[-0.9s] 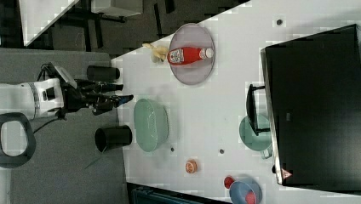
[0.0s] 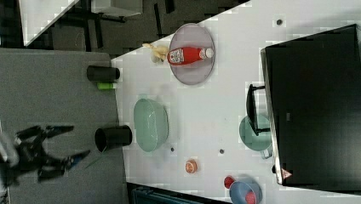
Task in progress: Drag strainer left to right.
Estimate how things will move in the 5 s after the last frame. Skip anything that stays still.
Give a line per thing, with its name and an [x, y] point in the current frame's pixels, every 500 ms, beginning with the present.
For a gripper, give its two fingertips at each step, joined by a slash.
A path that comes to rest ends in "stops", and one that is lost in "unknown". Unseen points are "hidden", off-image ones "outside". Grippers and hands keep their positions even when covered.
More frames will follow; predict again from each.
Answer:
green oval strainer: [151, 125] [151, 125] [152, 125] [152, 126] [154, 126] [160, 125] [169, 123] [181, 121] [195, 121] [204, 120] [211, 120]
black two-finger gripper: [74, 128]/[90, 151] [110, 129]/[119, 150] [131, 127]/[137, 147] [146, 123]/[150, 143] [157, 119]/[161, 140] [162, 116]/[165, 137] [171, 112]/[175, 135] [185, 110]/[188, 134] [201, 109]/[204, 134] [212, 107]/[214, 134] [220, 106]/[222, 133]

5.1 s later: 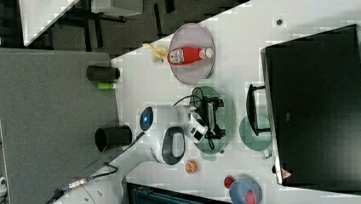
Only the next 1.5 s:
black two-finger gripper: [221, 106]/[223, 133] [204, 106]/[211, 129] [149, 104]/[162, 128] [126, 113]/[132, 140]

